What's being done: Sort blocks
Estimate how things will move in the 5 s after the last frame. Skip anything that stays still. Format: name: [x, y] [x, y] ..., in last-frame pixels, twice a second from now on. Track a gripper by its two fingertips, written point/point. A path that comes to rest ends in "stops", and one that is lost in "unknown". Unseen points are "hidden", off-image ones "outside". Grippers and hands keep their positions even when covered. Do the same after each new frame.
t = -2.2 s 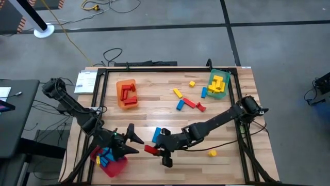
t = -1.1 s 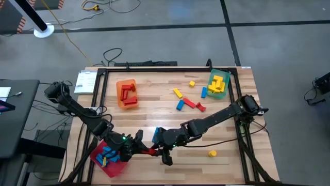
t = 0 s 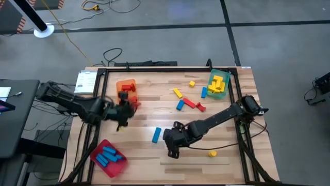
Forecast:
long red block: [134, 106] [129, 91] [129, 95] [129, 96] hidden hidden hidden hidden [128, 96] stops
robot's left gripper: [135, 105]/[135, 107] [126, 89]/[126, 91] [126, 90]/[128, 95] [124, 86]/[127, 93] [131, 88]/[132, 96] [134, 92]/[133, 99] [134, 96]/[133, 99] [136, 94]/[136, 95] [145, 120]/[145, 121] [147, 137]/[146, 138] [150, 143]/[149, 144]
robot's right gripper: [168, 147]/[170, 137] [179, 150]/[183, 140] [182, 152]/[186, 143] [187, 144]/[193, 136] [189, 137]/[195, 130] [189, 137]/[195, 130] [189, 138]/[194, 130] [194, 131]/[200, 124] [189, 119]/[195, 113] [190, 110]/[194, 103] [190, 105]/[194, 99]

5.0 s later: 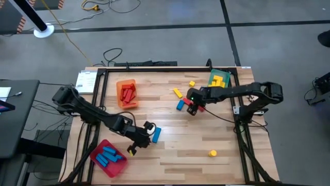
long red block: [189, 103] [189, 103] [189, 103] [188, 102] [187, 102] [187, 102] [185, 106] [181, 112] [177, 120] [174, 130] [169, 139]
robot's left gripper: [150, 143]/[149, 144] [151, 146]/[147, 152] [151, 150]/[147, 156] [152, 152]/[147, 158] [152, 153]/[147, 158] [153, 152]/[148, 158] [154, 151]/[149, 156] [160, 131]/[158, 136] [154, 117]/[152, 123] [151, 127]/[148, 133] [154, 132]/[151, 137]
robot's right gripper: [190, 105]/[194, 99] [189, 105]/[193, 98] [190, 105]/[194, 99] [189, 106]/[193, 101] [189, 107]/[193, 101] [189, 105]/[191, 103] [190, 104]/[192, 101] [185, 109]/[186, 106] [180, 128]/[180, 124] [179, 137]/[178, 133] [173, 143]/[172, 139]

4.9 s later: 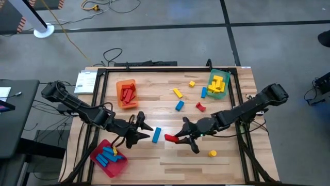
long red block: [172, 138] [161, 141] [156, 141] [156, 139] [156, 139] [141, 116] [135, 105] [132, 98] [129, 93] stops
robot's left gripper: [153, 130]/[150, 136] [154, 137]/[150, 143] [155, 140]/[151, 146] [158, 141]/[155, 144] [157, 140]/[155, 142] [146, 122]/[145, 123] [127, 94]/[127, 96] [125, 88]/[126, 90] [126, 88]/[126, 90] [126, 88]/[127, 93] [131, 88]/[133, 95]
robot's right gripper: [175, 142]/[174, 138] [164, 148]/[162, 144] [159, 143]/[158, 139] [159, 143]/[158, 139] [160, 143]/[159, 138] [165, 141]/[163, 131] [176, 149]/[175, 139] [181, 155]/[179, 144] [182, 154]/[181, 143] [192, 154]/[192, 144] [206, 159]/[208, 149]

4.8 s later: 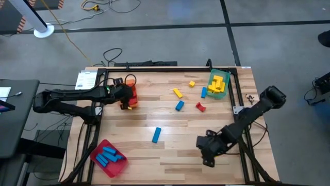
yellow cylinder block: hidden [212, 153] [212, 153] [210, 153] [208, 153] [193, 144] [181, 129] [177, 123] [179, 118] [193, 110] hidden
robot's left gripper: [127, 88]/[129, 94] [139, 92]/[140, 99] [143, 99]/[143, 107] [143, 104]/[144, 111] [143, 108]/[143, 115] [148, 115]/[147, 123] [162, 119]/[160, 127] [170, 118]/[168, 125] [176, 115]/[174, 124] [170, 117]/[168, 126] [161, 129]/[158, 137]
robot's right gripper: [202, 157]/[203, 147] [209, 157]/[212, 148] [210, 156]/[214, 147] [212, 155]/[214, 149] [209, 154]/[211, 150] [191, 144]/[192, 140] [180, 131]/[181, 126] [176, 124]/[177, 119] [177, 121]/[177, 117] [196, 104]/[198, 100] [209, 85]/[212, 82]

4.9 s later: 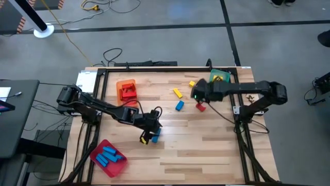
long blue block: [157, 135] [157, 135] [157, 135] [158, 136] [159, 136] [158, 135] [157, 133] [155, 130] [153, 130] [151, 130] [149, 131]
robot's left gripper: [162, 127]/[159, 135] [161, 136]/[157, 144] [158, 131]/[156, 139] [155, 129]/[156, 137] [158, 131]/[159, 138] [157, 128]/[158, 136] [156, 130]/[158, 137] [152, 128]/[151, 134] [151, 128]/[150, 134] [151, 125]/[150, 134] [146, 127]/[147, 134]
robot's right gripper: [206, 88]/[209, 85] [217, 80]/[221, 78] [219, 80]/[223, 78] [219, 81]/[223, 79] [218, 81]/[223, 78] [217, 81]/[224, 77] [215, 81]/[222, 77] [212, 83]/[218, 78] [209, 85]/[216, 80] [207, 87]/[214, 81] [206, 89]/[212, 83]

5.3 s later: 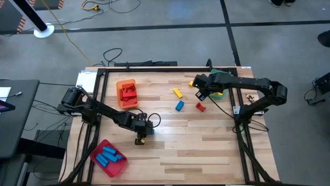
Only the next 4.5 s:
long blue block: [148, 131] [140, 131] [131, 135] [121, 146] [112, 156] [111, 163] [112, 166] stops
robot's left gripper: [146, 130]/[146, 134] [146, 128]/[145, 132] [128, 131]/[127, 135] [111, 146]/[109, 150] [108, 159]/[105, 164] [108, 161]/[105, 168] [108, 158]/[104, 168] [110, 153]/[105, 163] [113, 145]/[109, 154] [115, 143]/[111, 153]
robot's right gripper: [205, 90]/[211, 84] [197, 95]/[202, 89] [178, 109]/[181, 102] [167, 124]/[169, 115] [165, 118]/[169, 110] [169, 113]/[173, 106] [174, 108]/[179, 102] [180, 104]/[186, 99] [182, 94]/[187, 89] [177, 93]/[183, 89]

